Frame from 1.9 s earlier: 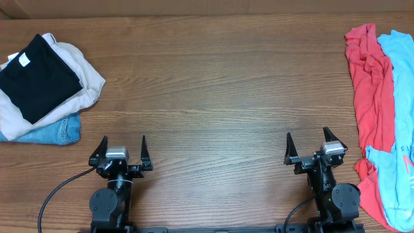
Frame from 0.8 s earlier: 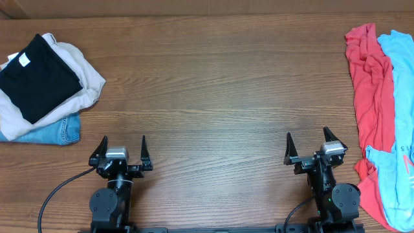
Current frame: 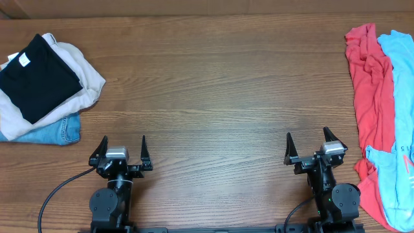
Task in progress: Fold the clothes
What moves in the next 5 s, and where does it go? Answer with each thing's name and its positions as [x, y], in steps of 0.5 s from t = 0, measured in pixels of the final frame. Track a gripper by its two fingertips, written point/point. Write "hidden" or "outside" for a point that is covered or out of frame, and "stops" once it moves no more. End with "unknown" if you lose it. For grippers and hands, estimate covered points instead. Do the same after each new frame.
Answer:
light blue t-shirt: [401, 133] [401, 133] [401, 133] [401, 133] [401, 133] [401, 133] [398, 130] [385, 118] [353, 113] [293, 117] [280, 118]
red shirt: [376, 122] [376, 122] [376, 122] [376, 122] [376, 122] [376, 122] [377, 122] [378, 124] [374, 126] [362, 128] [358, 129]
robot's left gripper: [107, 137]/[143, 136] [107, 137]/[142, 136] [97, 119]/[135, 116] [102, 110]/[139, 107] [102, 110]/[139, 107] [102, 110]/[139, 107] [102, 110]/[139, 107] [102, 109]/[139, 106] [105, 109]/[142, 106] [105, 106]/[141, 104] [120, 108]/[154, 107]
robot's right gripper: [289, 134]/[324, 129] [290, 135]/[323, 132] [309, 111]/[347, 115] [306, 86]/[341, 91] [408, 113]/outside [407, 139]/outside outside outside [303, 72]/[303, 72] [205, 83]/[208, 82] [241, 81]/[258, 78]

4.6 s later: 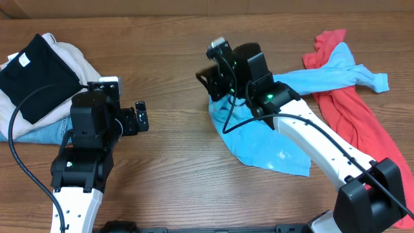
light blue t-shirt: [281, 118] [279, 118] [277, 119] [273, 118] [259, 111] [245, 103] [234, 97] [234, 97] [234, 97] [229, 97] [223, 96]
red shirt: [360, 129] [357, 129] [355, 129] [353, 129] [351, 129] [350, 129] [349, 129] [349, 129] [349, 129] [347, 130] [344, 133]
robot's left gripper: [105, 106]/[141, 103] [128, 110]/[161, 110] [186, 132]/[215, 134] [227, 147]/[250, 147] [237, 150]/[237, 150] [144, 93]/[146, 91] [131, 121]/[154, 110] [134, 144]/[157, 134] [157, 133]/[161, 131] [160, 128]/[160, 128] [111, 69]/[111, 69]
robot's right gripper: [198, 74]/[203, 71] [262, 83]/[280, 83] [320, 91]/[342, 99] [320, 91]/[342, 99] [320, 91]/[342, 99] [319, 91]/[343, 100] [319, 91]/[343, 101] [318, 91]/[343, 101] [318, 91]/[343, 101] [318, 91]/[343, 101] [320, 97]/[338, 102]

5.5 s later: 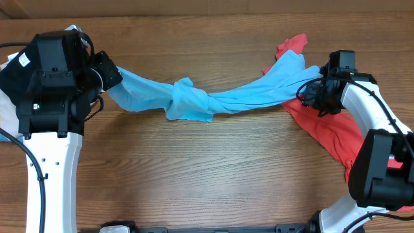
light blue t-shirt: [217, 95] [217, 95] [212, 96] [204, 97] [203, 97] [202, 98] [203, 98] [206, 100] [207, 100] [207, 101] [205, 105]
red shirt: [342, 135] [344, 134] [358, 129] [376, 123] [377, 127] [378, 132] [381, 136] [385, 138] [388, 142] [388, 146] [388, 146]
robot's left gripper: [106, 68]/[106, 68] [106, 69]/[107, 69] [101, 71]/[102, 71] [99, 72]/[99, 72] [99, 73]/[99, 73] [99, 75]/[99, 74] [100, 77]/[100, 77] [100, 78]/[100, 78] stops
robot's right gripper: [303, 101]/[319, 106] [310, 103]/[311, 103] [381, 86]/[382, 86] [351, 84]/[362, 90] [290, 80]/[304, 81] [293, 89]/[307, 90] [316, 84]/[331, 88] [367, 95]/[381, 106] [392, 112]/[403, 128] [378, 76]/[394, 91] [304, 88]/[323, 94]

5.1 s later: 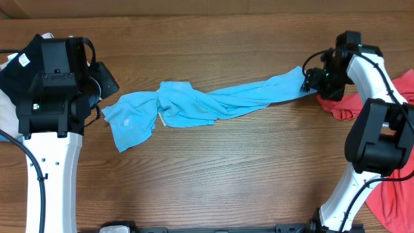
light blue t-shirt: [204, 106] [204, 106] [221, 95] [233, 95] [234, 96] [234, 96] [234, 96] [229, 95] [204, 92] [188, 91] [171, 90]
robot's left gripper: [99, 83]/[101, 81] [111, 99]/[111, 99] [113, 101]/[113, 101] [114, 101]/[114, 101] [130, 122]/[147, 115] [139, 126]/[155, 120] [156, 119]/[157, 119] [151, 102]/[151, 102] [128, 59]/[129, 58] [125, 21]/[125, 21] outside
robot's right gripper: [301, 91]/[320, 97] [294, 92]/[303, 95] [304, 81]/[305, 81] [309, 54]/[318, 57] [302, 73]/[313, 77] [302, 75]/[313, 78] [302, 75]/[313, 79] [301, 79]/[313, 82] [290, 92]/[301, 95] [236, 105]/[246, 102] [213, 104]/[223, 97]

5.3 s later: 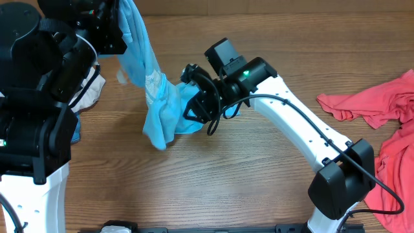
light blue t-shirt: [162, 89] [163, 87] [164, 85] [168, 86] [163, 59] [160, 69] [158, 92] [157, 100] [157, 100] [167, 99] [182, 98]
robot's left gripper: outside outside outside [111, 4]/[111, 4] [58, 34]/[58, 34] [79, 37]/[79, 37] [82, 39]/[82, 39] stops
robot's right gripper: [186, 118]/[194, 108] [171, 117]/[180, 104] [180, 100]/[195, 86] [192, 91]/[192, 91] outside [231, 62]/[260, 56] [205, 103]/[228, 89] [207, 104]/[220, 95] [206, 106]/[220, 97] [233, 106]/[233, 106] [270, 53]/[273, 52]

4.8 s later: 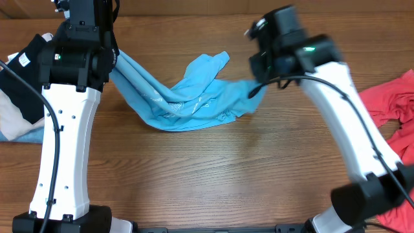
light blue t-shirt: [182, 98] [183, 99] [183, 99] [182, 97] [188, 97] [195, 96] [191, 92] [186, 85] stops
robot's left gripper: [82, 41]/[82, 41] [83, 42]/[83, 42] [84, 43]/[84, 43] [84, 43]/[84, 43] [84, 44]/[85, 44] [85, 44]/[85, 44] [86, 45]/[86, 45] [87, 45]/[88, 45] stops
robot's right gripper: [262, 63]/[265, 62] [246, 91]/[262, 86] [225, 106]/[246, 98] [237, 93]/[238, 93] [259, 41]/[260, 41] [273, 96]/[274, 96] [261, 78]/[271, 74] [259, 85]/[269, 81] [250, 99]/[259, 96] [249, 93]/[259, 90] [255, 84]/[255, 84]

